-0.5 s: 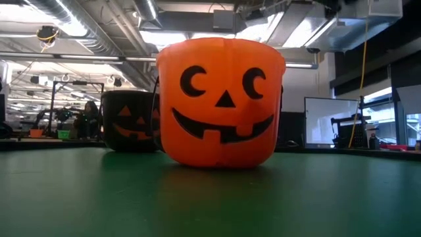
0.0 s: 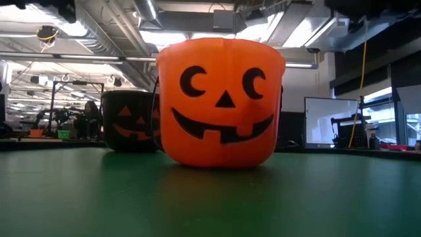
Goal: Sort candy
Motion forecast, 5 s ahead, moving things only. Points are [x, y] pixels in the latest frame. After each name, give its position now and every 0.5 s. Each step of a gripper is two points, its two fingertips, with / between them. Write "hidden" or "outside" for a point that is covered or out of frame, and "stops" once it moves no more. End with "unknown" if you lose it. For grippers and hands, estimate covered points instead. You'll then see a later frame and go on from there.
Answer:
robot's left gripper: outside [96, 3]/[96, 3] [104, 29]/[104, 29] [105, 37]/[105, 37] stops
robot's right gripper: outside [331, 26]/[331, 26] [324, 59]/[324, 59] [323, 74]/[323, 74] stops

